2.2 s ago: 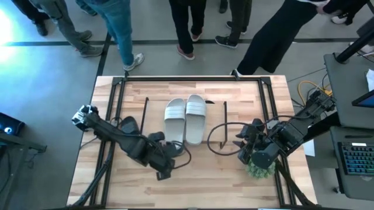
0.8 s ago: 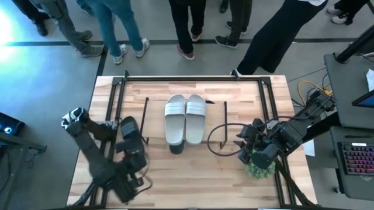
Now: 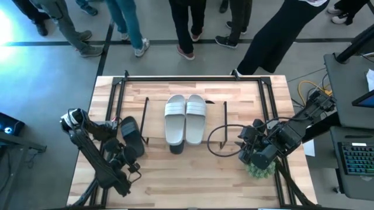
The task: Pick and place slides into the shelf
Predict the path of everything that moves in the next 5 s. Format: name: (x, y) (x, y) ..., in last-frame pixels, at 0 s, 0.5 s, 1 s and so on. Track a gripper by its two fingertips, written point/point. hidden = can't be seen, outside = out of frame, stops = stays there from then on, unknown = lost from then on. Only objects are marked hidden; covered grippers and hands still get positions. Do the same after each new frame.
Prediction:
robot's left gripper: (129, 144)/(134, 150) (125, 133)/(130, 138) (120, 135)/(124, 138) (122, 133)/(125, 136) (123, 127)/(125, 131) (124, 127)/(126, 131) (128, 138)/(130, 142) (131, 135)/(134, 138) (134, 142)/(138, 143) (131, 139)/(135, 142) (128, 136)/(132, 139)
robot's right gripper: (236, 142)/(238, 137) (236, 142)/(239, 137) (237, 141)/(240, 136) (238, 140)/(241, 136) (239, 141)/(243, 137) (239, 140)/(242, 137) (239, 140)/(242, 136) (243, 147)/(246, 143) (262, 145)/(267, 143) (267, 145)/(271, 142) (271, 144)/(275, 141)

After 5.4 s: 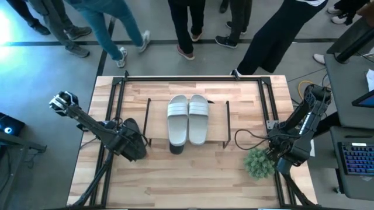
black slide sandal: (134, 138) (133, 138) (133, 137) (133, 137) (134, 143) (136, 153) (145, 165) (154, 177) (159, 176) (158, 173) (158, 172)
robot's left gripper: (126, 133)/(129, 136) (126, 133)/(130, 136) (127, 133)/(131, 136) (127, 133)/(129, 134) (129, 138)/(129, 138) (131, 147)/(131, 147) (139, 166)/(139, 166) (151, 167)/(151, 167) (156, 168)/(156, 168) (151, 166)/(155, 172) (155, 192)/(158, 197)

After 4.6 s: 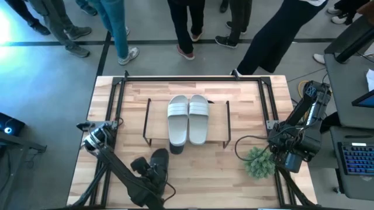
black slide sandal: (158, 172) (158, 172) (158, 172) (158, 171) (159, 164) (160, 155) (160, 148) (160, 142) (160, 142) (160, 140) (161, 137)
robot's left gripper: (150, 167)/(154, 175) (157, 196)/(158, 197) outside (158, 200)/(158, 200) (162, 190)/(162, 191) (164, 176)/(165, 177) (165, 165)/(165, 165) (164, 172)/(165, 172) (164, 174)/(165, 175) (165, 163)/(166, 163) (166, 154)/(167, 154)

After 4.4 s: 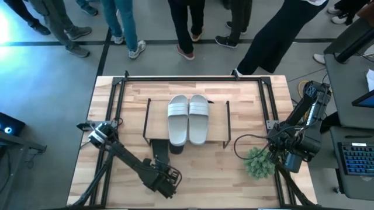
black slide sandal: (160, 141) (161, 138) (161, 135) (161, 134) (161, 134) (161, 134) (161, 134) (161, 134) (161, 134) (162, 132) (162, 130)
robot's left gripper: (165, 165)/(166, 165) (166, 155)/(167, 155) (167, 156)/(168, 156) (182, 167)/(182, 167) (183, 156)/(183, 157) (181, 150)/(181, 150) (183, 160)/(183, 160) (172, 167)/(172, 168) (161, 167)/(162, 167) (161, 158)/(162, 158) (161, 153)/(162, 154)
robot's right gripper: (269, 145)/(271, 141) (268, 145)/(271, 141) (269, 145)/(271, 141) (269, 145)/(272, 141) (269, 146)/(272, 141) (269, 146)/(272, 141) (269, 146)/(272, 141) (269, 146)/(272, 142) (265, 152)/(268, 147) stops

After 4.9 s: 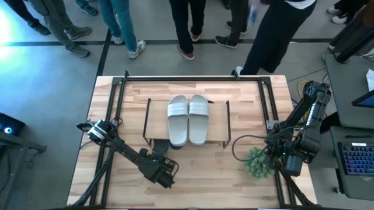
robot's left gripper: (161, 154)/(162, 154) (161, 150)/(162, 150) (167, 157)/(167, 158) (170, 166)/(171, 167) (167, 162)/(168, 162) (159, 172)/(160, 173) (149, 183)/(150, 183) (150, 181)/(150, 182) stops
robot's right gripper: (264, 152)/(267, 148) (264, 152)/(267, 148) (264, 155)/(266, 151) (254, 151)/(256, 148) (246, 108)/(248, 108) (233, 87)/(234, 87) (212, 77)/(213, 77) (210, 87)/(211, 87) (208, 94)/(209, 94) (210, 102)/(211, 102) (208, 95)/(209, 95)

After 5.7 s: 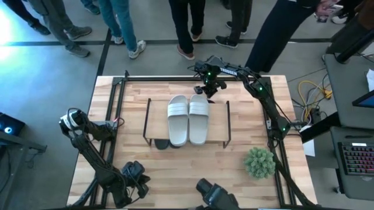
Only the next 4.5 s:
black slide sandal: (210, 120) (210, 120) (210, 120) (210, 120) (210, 120) (213, 126) stops
robot's right gripper: (208, 98)/(209, 98) (213, 104)/(214, 104) (208, 92)/(209, 91) (205, 97)/(205, 97) (208, 101)/(208, 101) (212, 104)/(213, 104) (213, 101)/(213, 101) (198, 97)/(198, 97) (195, 102)/(195, 102) (197, 107)/(197, 107)

